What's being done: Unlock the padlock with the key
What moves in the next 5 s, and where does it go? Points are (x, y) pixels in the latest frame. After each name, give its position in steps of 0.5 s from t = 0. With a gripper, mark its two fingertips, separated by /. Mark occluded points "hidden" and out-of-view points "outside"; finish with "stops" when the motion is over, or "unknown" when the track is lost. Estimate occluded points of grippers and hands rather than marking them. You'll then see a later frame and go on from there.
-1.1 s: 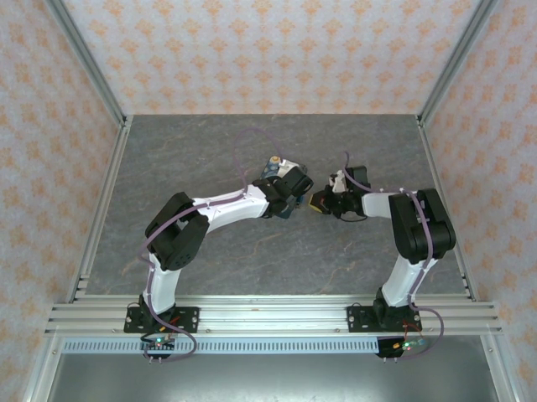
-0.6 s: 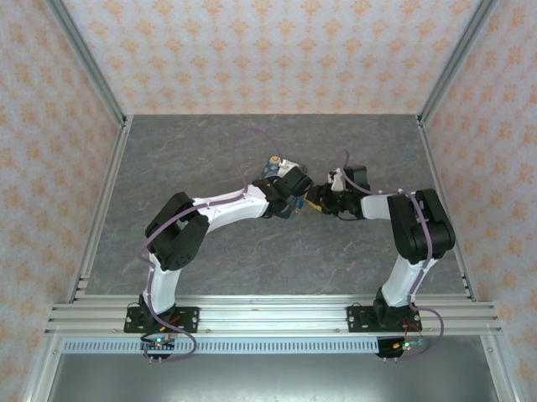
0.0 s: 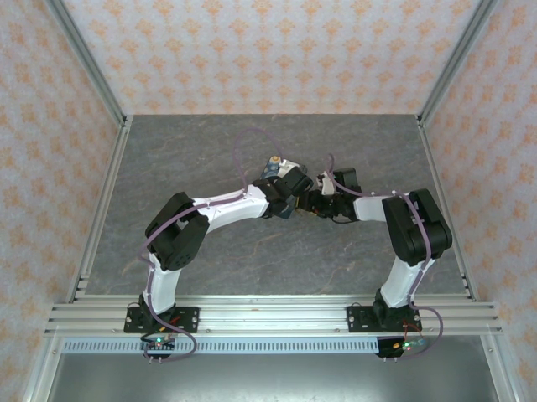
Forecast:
small blue padlock: (300, 201) (300, 201) (299, 198) (298, 196) (296, 196) (295, 195) (294, 195) (294, 194) (294, 193) (294, 191) (295, 188)
left gripper: (267, 179)/(296, 193) (267, 179)/(296, 193) (265, 177)/(295, 191) (263, 174)/(294, 188) (262, 172)/(293, 186) stops
right gripper: (298, 206)/(300, 199) (297, 207)/(299, 199) (300, 204)/(301, 198) (299, 199)/(300, 192) (297, 195)/(298, 188) (296, 195)/(297, 188) (295, 197)/(297, 191) (295, 200)/(296, 194) (294, 202)/(295, 196) (292, 202)/(293, 196) (294, 196)/(296, 190)

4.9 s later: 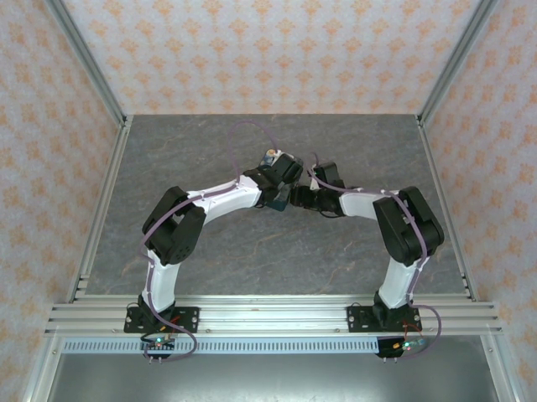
blue Starry Night box: (276, 180) (274, 178) (274, 178) (260, 174) (246, 171) (241, 170) stops
small blue padlock: (294, 190) (298, 178) (298, 178) (298, 178) (298, 178) (301, 180) (305, 183) stops
left gripper: (260, 170)/(292, 184) (258, 168)/(290, 182) (253, 166)/(285, 184) (240, 168)/(273, 181) (227, 171)/(261, 177) (222, 172)/(257, 176) (205, 174)/(245, 178) (162, 178)/(216, 184) (136, 191)/(189, 183) (142, 192)/(187, 182) (150, 188)/(194, 183)
right gripper: (290, 199)/(292, 193) (310, 185)/(313, 179) (303, 183)/(305, 178) (295, 170)/(298, 164) (287, 156)/(291, 150) (286, 161)/(290, 155) (301, 168)/(315, 162) (333, 159)/(373, 153) (359, 178)/(409, 195) (368, 184)/(412, 202) (362, 179)/(405, 193)

